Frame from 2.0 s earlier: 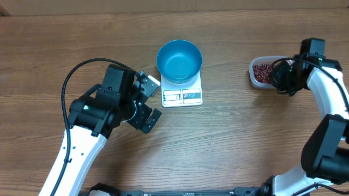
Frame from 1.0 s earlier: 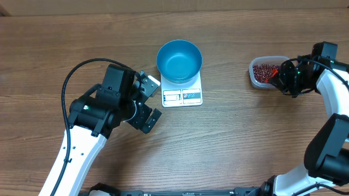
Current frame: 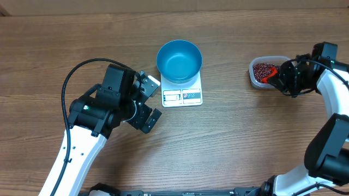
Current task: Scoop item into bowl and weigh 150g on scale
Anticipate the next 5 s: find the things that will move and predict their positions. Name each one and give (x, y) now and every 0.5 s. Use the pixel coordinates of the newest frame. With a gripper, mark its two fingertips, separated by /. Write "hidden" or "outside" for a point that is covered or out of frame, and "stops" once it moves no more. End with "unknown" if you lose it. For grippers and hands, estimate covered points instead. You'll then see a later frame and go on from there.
orange measuring scoop: (272, 75) (277, 76) (281, 76) (265, 70) (248, 64) (225, 57) (198, 54) (188, 54) (189, 54) stops
robot's right gripper: (268, 81)/(268, 81) (276, 81)/(276, 81) (283, 82)/(283, 82) (281, 78)/(281, 78) (266, 72)/(266, 72) (229, 66)/(229, 66) (202, 62)/(202, 62) (192, 65)/(192, 65) (195, 63)/(195, 63) stops

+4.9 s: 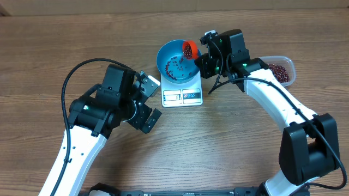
orange measuring scoop: (192, 52) (187, 54) (181, 57) (186, 47) (190, 45) (224, 68) (239, 66) (239, 74) (262, 60) hidden hidden
robot's right gripper: (197, 62)/(197, 62) (197, 64)/(197, 64) (190, 68)/(190, 68) (197, 61)/(197, 61) (200, 61)/(200, 61) (229, 83)/(229, 83) (241, 85)/(241, 85) (241, 89)/(242, 89) (267, 71)/(267, 71) (287, 64)/(287, 64) (281, 67)/(281, 67)

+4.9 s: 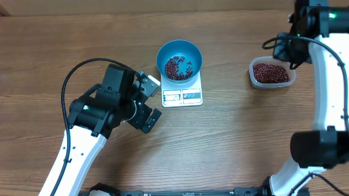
orange measuring scoop: hidden hidden (281, 69) hidden hidden hidden hidden hidden hidden (270, 73) (269, 73)
robot's right gripper: (283, 60)/(283, 60) (279, 70)/(279, 70) (282, 67)/(282, 67) (285, 73)/(285, 73) (285, 76)/(285, 76) (276, 83)/(276, 83) (265, 83)/(265, 83) (266, 83)/(266, 83) (270, 86)/(270, 86) (266, 82)/(266, 82) (266, 82)/(266, 82)

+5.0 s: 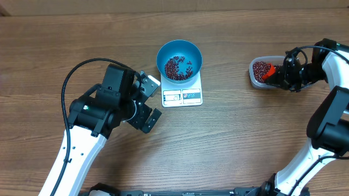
orange measuring scoop: (269, 73) (272, 75) (276, 75) (281, 74) (280, 69) (268, 62) (239, 58) (210, 57) (197, 57) (188, 58) (186, 58)
robot's right gripper: (266, 82)/(266, 82) (267, 85)/(267, 85) (279, 85)/(279, 85) (283, 85)/(283, 85) (281, 82)/(281, 82) (273, 76)/(273, 76) (242, 72)/(242, 72) (214, 74)/(214, 74) (195, 76)/(195, 76) (195, 70)/(195, 70) (197, 72)/(197, 72)

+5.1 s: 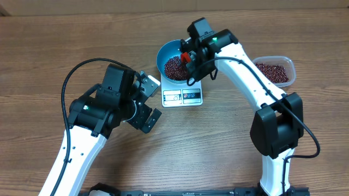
orange measuring scoop: (186, 58) hidden hidden (226, 40) (267, 40) (308, 39) (301, 59) (308, 64) hidden hidden hidden
robot's right gripper: (197, 73)/(197, 73) (199, 69)/(199, 69) (202, 58)/(202, 58) (254, 56)/(254, 56) (275, 63)/(275, 63) (299, 58)/(299, 58) (290, 72)/(290, 72) (299, 86)/(299, 86) (289, 84)/(289, 84) (285, 77)/(285, 77) (281, 81)/(281, 81)

